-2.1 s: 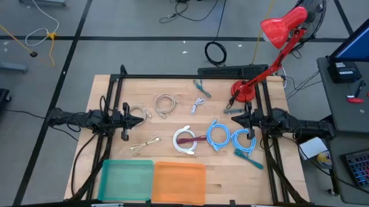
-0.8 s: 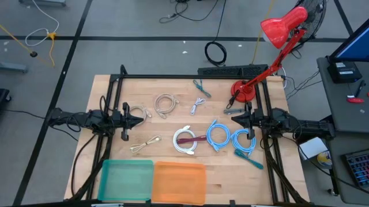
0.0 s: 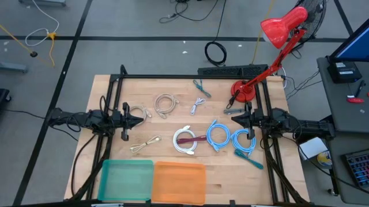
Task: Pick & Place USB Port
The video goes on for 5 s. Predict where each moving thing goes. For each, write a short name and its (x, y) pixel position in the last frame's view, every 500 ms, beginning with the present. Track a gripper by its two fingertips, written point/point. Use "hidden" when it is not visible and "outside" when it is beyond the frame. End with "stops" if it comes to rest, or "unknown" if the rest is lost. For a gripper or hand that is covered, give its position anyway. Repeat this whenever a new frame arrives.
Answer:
robot's left gripper: (144, 120)/(144, 120) (144, 120)/(144, 120) (144, 120)/(144, 120) (144, 120)/(144, 120) (144, 120)/(144, 120) (144, 120)/(144, 120) (144, 120)/(144, 120) (144, 120)/(144, 120) (143, 119)/(143, 120) (125, 110)/(124, 111) (147, 94)/(148, 95)
robot's right gripper: (231, 119)/(231, 119) (232, 119)/(232, 119) (232, 119)/(232, 119) (232, 119)/(232, 119) (232, 119)/(232, 119) (248, 102)/(248, 102) (249, 100)/(249, 100) (247, 100)/(247, 100) (242, 100)/(242, 100) (240, 101)/(240, 101) (235, 99)/(235, 98)

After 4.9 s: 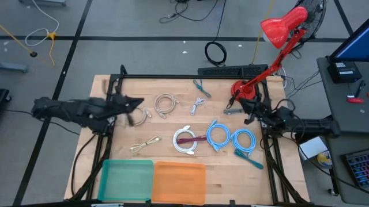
teal USB cable bundle: (202, 89) (202, 89) (202, 89) (202, 89) (202, 89) (202, 89) (201, 88) (197, 99) (191, 147) (185, 170) (184, 172)
robot's left gripper: (145, 98)/(146, 99) (151, 94)/(151, 95) (151, 101)/(151, 102) (151, 105)/(152, 105) stops
robot's right gripper: (238, 98)/(238, 98) (222, 97)/(226, 93) (204, 86)/(210, 82) (199, 82)/(205, 77) (201, 89)/(206, 84) (202, 91)/(206, 87) (203, 92)/(204, 91) (194, 101)/(194, 101) (195, 158)/(195, 158) (184, 172)/(184, 171) (187, 173)/(187, 172)

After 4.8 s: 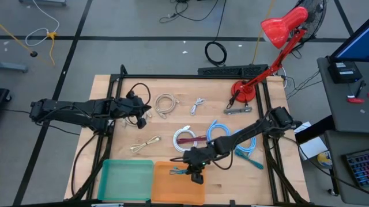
beige coiled cable: (165, 105) (165, 105) (165, 105) (165, 105) (165, 105) (165, 105) (165, 105) (165, 105) (165, 106) (154, 111) (139, 123)
robot's left gripper: (151, 106)/(152, 107) (151, 107)/(151, 108) (151, 107)/(151, 108) (151, 108)/(151, 109) (148, 104)/(149, 105) (150, 91)/(151, 91) (152, 87)/(155, 90) (156, 92)/(160, 98) (160, 98)/(161, 99) (147, 95)/(147, 95) (127, 116)/(127, 116)
robot's right gripper: (186, 174)/(186, 173) (187, 173)/(187, 171) (181, 170)/(181, 165) (176, 138)/(177, 133) (194, 116)/(197, 112) (189, 121)/(192, 117) (190, 121)/(192, 117) (189, 124)/(192, 120) (189, 124)/(192, 120) (189, 124)/(192, 120) (190, 120)/(192, 116)

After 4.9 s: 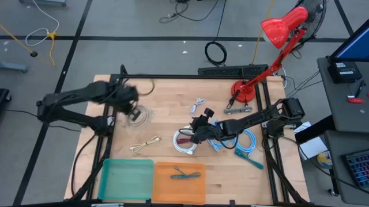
beige coiled cable: (140, 116) (134, 152) (128, 175) (122, 178) stops
robot's left gripper: (130, 110)/(130, 110) (122, 140)/(122, 141) (113, 172)/(113, 172) (107, 170)/(107, 170) (109, 171)/(109, 171) (108, 171)/(110, 172) (107, 172)/(110, 173) (127, 162)/(129, 164) (133, 133)/(135, 136) (122, 100)/(125, 102) (125, 90)/(128, 92)

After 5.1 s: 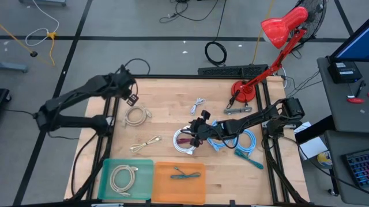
beige coiled cable: (136, 116) (136, 116) (136, 116) (136, 116) (143, 110) (151, 112) (148, 133) (142, 157) (137, 181) (135, 177) (136, 176)
robot's left gripper: (126, 90)/(128, 92) (130, 102)/(131, 105) (132, 101)/(136, 106) (132, 107)/(135, 111) (136, 103)/(137, 104) (146, 104)/(146, 105) (144, 127)/(145, 128) (134, 157)/(135, 157) (132, 173)/(133, 174) (126, 169)/(127, 169) (124, 169)/(125, 170)

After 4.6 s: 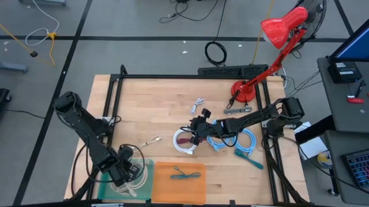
maroon USB cable bundle: (191, 139) (191, 139) (191, 139) (191, 139) (191, 139) (191, 139) (191, 139) (191, 139) (192, 139) (189, 138) (184, 137)
robot's left gripper: (127, 168)/(128, 168) (124, 169)/(125, 170) (128, 166)/(129, 167) (124, 167)/(128, 171) (136, 162)/(139, 166) (154, 132)/(156, 138) (155, 127)/(158, 133) stops
robot's right gripper: (187, 125)/(189, 121) (187, 125)/(189, 121) (187, 125)/(189, 121) (187, 125)/(189, 121) (187, 125)/(189, 121) (191, 140)/(192, 136) (196, 142)/(196, 137) (196, 138)/(196, 133) (198, 136)/(198, 131) (199, 140)/(199, 136) (195, 135)/(195, 134)

